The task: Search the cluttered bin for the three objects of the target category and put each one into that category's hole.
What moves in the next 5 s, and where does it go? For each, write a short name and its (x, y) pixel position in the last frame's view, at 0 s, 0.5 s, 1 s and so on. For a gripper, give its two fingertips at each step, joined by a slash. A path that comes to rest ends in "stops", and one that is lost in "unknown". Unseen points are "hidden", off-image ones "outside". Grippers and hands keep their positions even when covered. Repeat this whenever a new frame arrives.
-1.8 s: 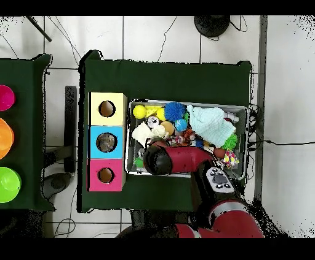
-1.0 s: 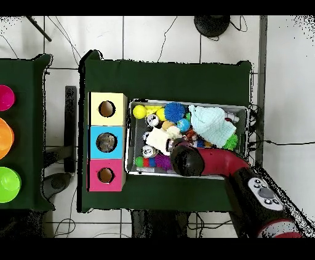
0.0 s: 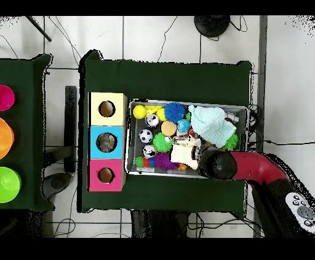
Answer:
cream cloth: (186, 152) (176, 149) (158, 149) (148, 153) (150, 153) (150, 151) (154, 154) (146, 158) stops
gripper: (201, 150)/(201, 150) (185, 150)/(185, 150) (153, 154)/(153, 154) (141, 161)/(141, 161) (145, 160)/(145, 160) (146, 157)/(146, 157) (151, 159)/(152, 159) (150, 154)/(161, 155) (158, 149)/(168, 150) (175, 131)/(185, 133) (185, 119)/(194, 121)

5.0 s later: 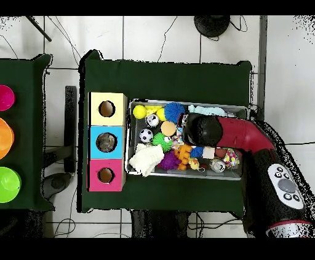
light blue cloth: (212, 125) (212, 125) (212, 125) (212, 125) (211, 126) (210, 126) (209, 127) (209, 127) (207, 126) (195, 126) (165, 128)
blue globe ball: (183, 126) (183, 126) (183, 126) (183, 126) (182, 126) (180, 128) (168, 129) (171, 131) (174, 128) (173, 130) hidden
gripper: (185, 119)/(194, 121) (191, 112)/(201, 114) (201, 112)/(211, 114) (211, 115)/(220, 117) (205, 125)/(215, 127) (200, 133)/(210, 134) (197, 134)/(206, 134) (200, 133)/(200, 133) (200, 132)/(200, 132) (189, 131)/(189, 131) (163, 130)/(163, 130)

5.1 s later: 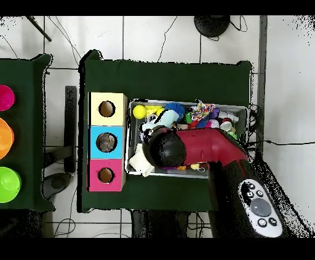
light blue cloth: (162, 129) (148, 133) (154, 138) (158, 141) (157, 142) stops
blue globe ball: hidden (166, 131) (172, 129) stops
gripper: (158, 131)/(158, 131) (146, 135)/(146, 135) (154, 138)/(154, 138) (161, 142)/(161, 142) (158, 144)/(168, 144) (159, 143)/(169, 144) (174, 126)/(184, 127) (194, 116)/(204, 117) (200, 108)/(210, 110) (196, 110)/(206, 111) (197, 116)/(206, 117)

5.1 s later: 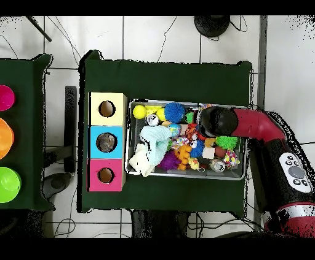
multicoloured patterned cloth: (204, 113) (208, 113) (210, 113) (208, 115) (205, 120) (196, 129) (185, 138) (180, 146) (181, 147) (181, 145) (182, 141)
gripper: (198, 117)/(207, 118) (203, 120)/(212, 121) (207, 120)/(207, 120) (205, 125)/(205, 125) (203, 131)/(203, 131) (195, 140)/(195, 140) (178, 140)/(184, 140) (171, 141)/(181, 141) (173, 145)/(183, 145) (184, 140)/(194, 141) (192, 130)/(202, 132)

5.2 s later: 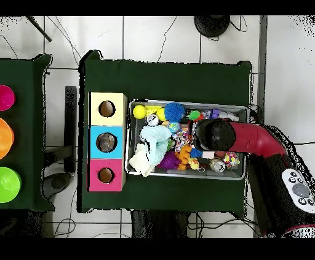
gripper: (193, 127)/(203, 128) (197, 114)/(207, 115) (206, 107)/(216, 109) (214, 106)/(224, 108) (216, 111)/(226, 113) (210, 117)/(220, 119) (204, 118)/(213, 119) (201, 117)/(210, 118) stops

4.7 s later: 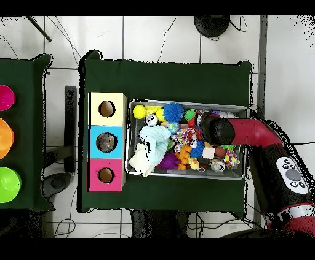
multicoloured spiky caterpillar toy: (194, 124) (194, 124) (194, 124) (194, 123) (196, 121) (201, 117) stops
crushed silver can: (202, 118) (203, 118) (202, 117) (201, 117) (202, 118) (211, 116) (211, 116) hidden hidden (140, 140) (126, 148)
gripper: (199, 116)/(208, 117) (201, 115)/(207, 116) (202, 115)/(203, 115) (203, 115)/(203, 115) (207, 116)/(208, 116) (216, 116)/(216, 116) (212, 114)/(212, 114) (182, 120)/(182, 120) (157, 131)/(157, 131) (135, 137)/(135, 137) (120, 147)/(120, 147)

